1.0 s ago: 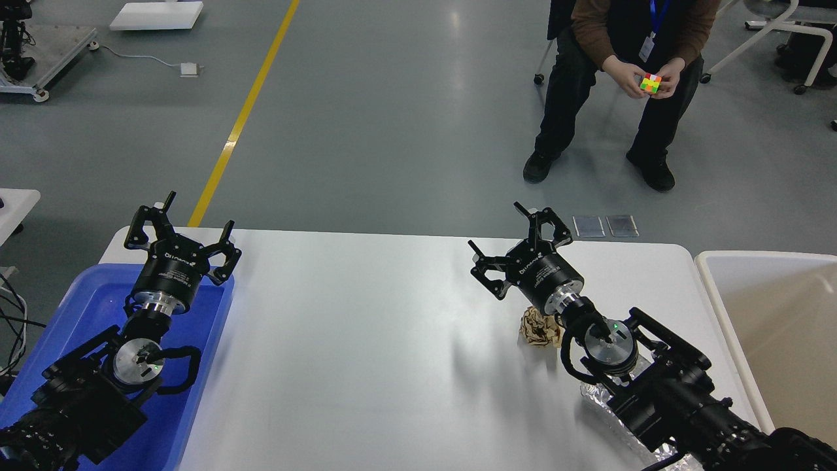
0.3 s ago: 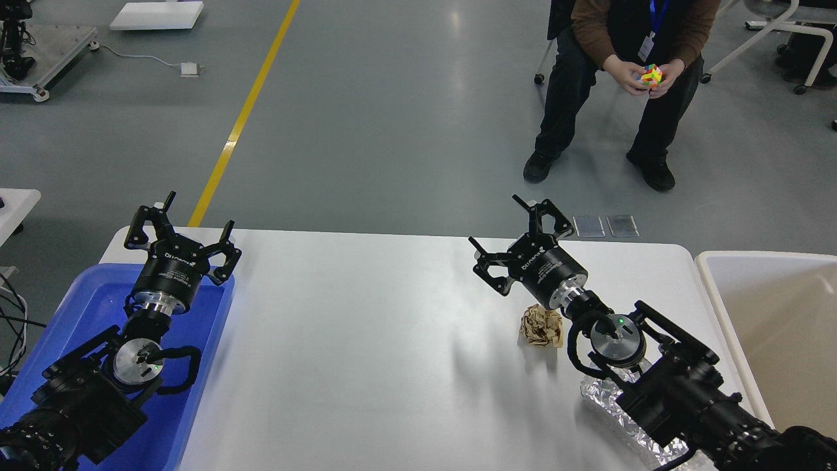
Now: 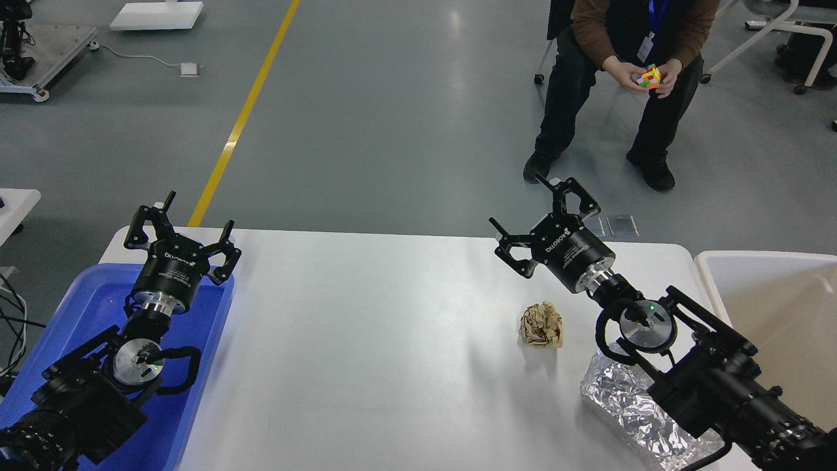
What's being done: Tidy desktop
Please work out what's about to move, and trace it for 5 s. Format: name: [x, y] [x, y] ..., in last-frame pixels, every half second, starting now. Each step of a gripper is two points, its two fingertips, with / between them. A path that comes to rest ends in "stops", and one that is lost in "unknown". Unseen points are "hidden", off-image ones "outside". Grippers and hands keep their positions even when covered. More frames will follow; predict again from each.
crumpled silver foil bag: [651, 406] [651, 406] [651, 406] [651, 406] [651, 406] [651, 406] [656, 396] [664, 383] [674, 368] [733, 297] [800, 266]
robot's right gripper: [558, 158]/[515, 200] [599, 141]/[574, 196] [634, 254]/[657, 287] [660, 344]/[699, 361] [674, 383]/[716, 390] [665, 391]/[700, 394] [679, 408]/[684, 408] [690, 406]/[690, 406] [704, 377]/[704, 377] [761, 306]/[761, 306] outside

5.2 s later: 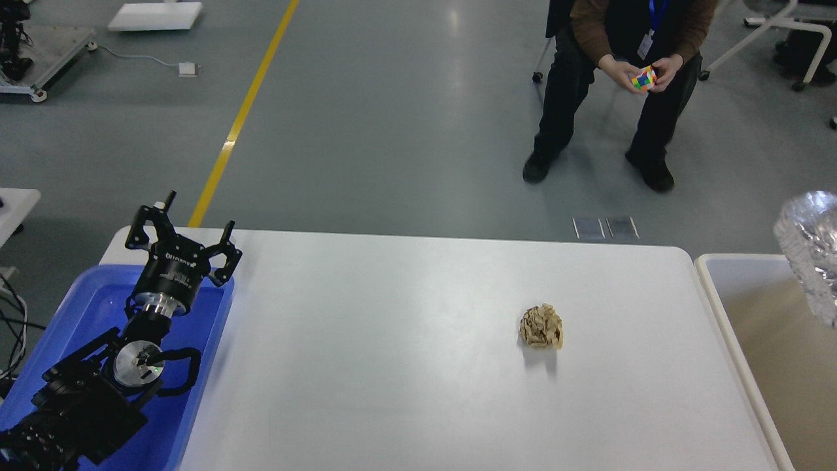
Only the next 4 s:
crumpled silver foil bag: [828, 263] [832, 278] [836, 314] [836, 366] [830, 344] [766, 366] hidden hidden hidden
robot's right gripper: outside outside outside outside outside outside outside [818, 176]/[782, 224] [688, 113]/[637, 153]

